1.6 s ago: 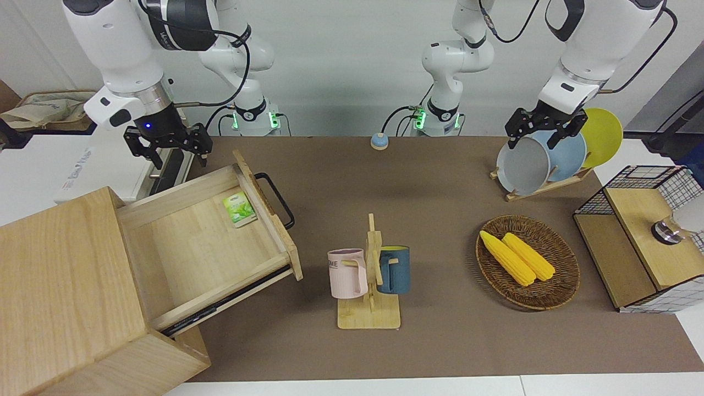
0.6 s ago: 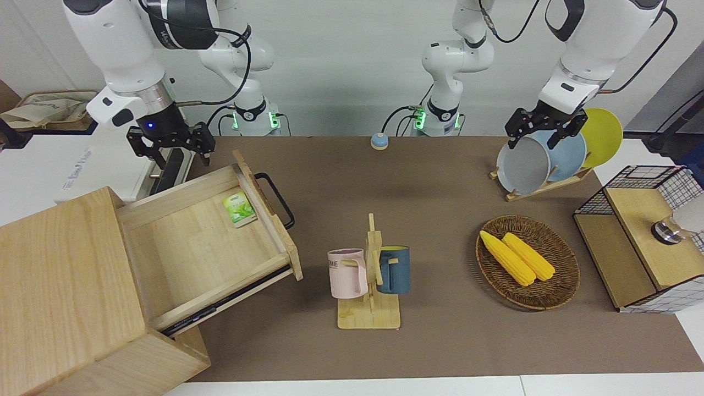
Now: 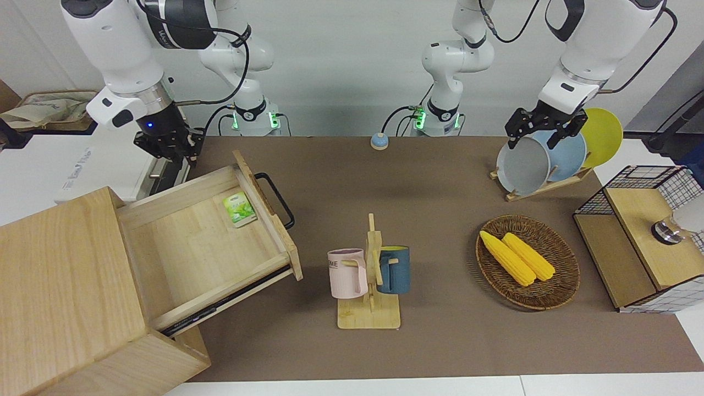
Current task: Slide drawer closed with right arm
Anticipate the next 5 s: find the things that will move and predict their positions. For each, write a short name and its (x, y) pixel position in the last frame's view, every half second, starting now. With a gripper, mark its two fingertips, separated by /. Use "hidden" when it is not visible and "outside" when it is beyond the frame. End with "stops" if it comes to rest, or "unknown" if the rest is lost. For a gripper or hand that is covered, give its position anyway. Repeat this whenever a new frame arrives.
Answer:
wooden drawer with black handle: (205, 243) (205, 243) (205, 243) (205, 243) (205, 243) (205, 243) (205, 243) (204, 243) (197, 246) (178, 255) (156, 266)
small green packet: (240, 209) (240, 209) (240, 209) (240, 209) (240, 209) (240, 209) (240, 209) (239, 209) (232, 212) (212, 221) (189, 231)
robot's right gripper: (181, 166)/(194, 165) (189, 164)/(189, 164) (183, 138)/(184, 138) (241, 124)/(241, 124) (291, 134)/(291, 134) (309, 160)/(309, 160) (307, 187)/(307, 187) (298, 204)/(298, 204) (284, 213)/(284, 213) (268, 225)/(268, 225) (246, 232)/(247, 233)

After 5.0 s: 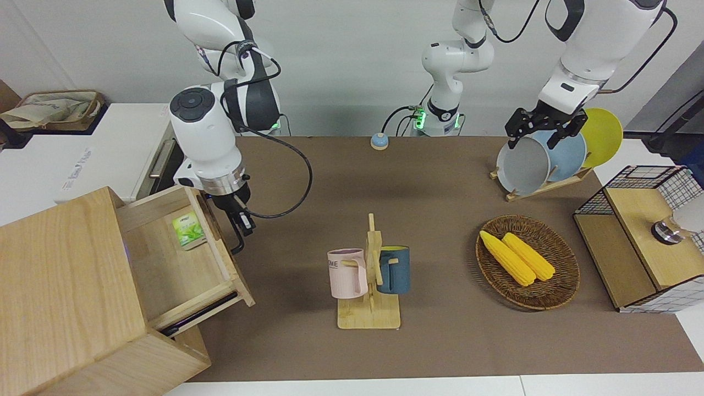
wooden drawer with black handle: (156, 266) (136, 276) (116, 286) (100, 293) (91, 298) (85, 301) stops
small green packet: (189, 231) (168, 240) (147, 250) hidden hidden hidden hidden hidden hidden hidden hidden
robot's right gripper: (246, 232)/(247, 233) (222, 241)/(222, 241) (208, 247)/(208, 248) (193, 248)/(193, 249) (185, 249)/(185, 249) (178, 252)/(179, 253) (177, 252)/(177, 253) (187, 249)/(187, 249) (221, 203)/(221, 203) (200, 166)/(201, 166) (188, 164)/(191, 164)

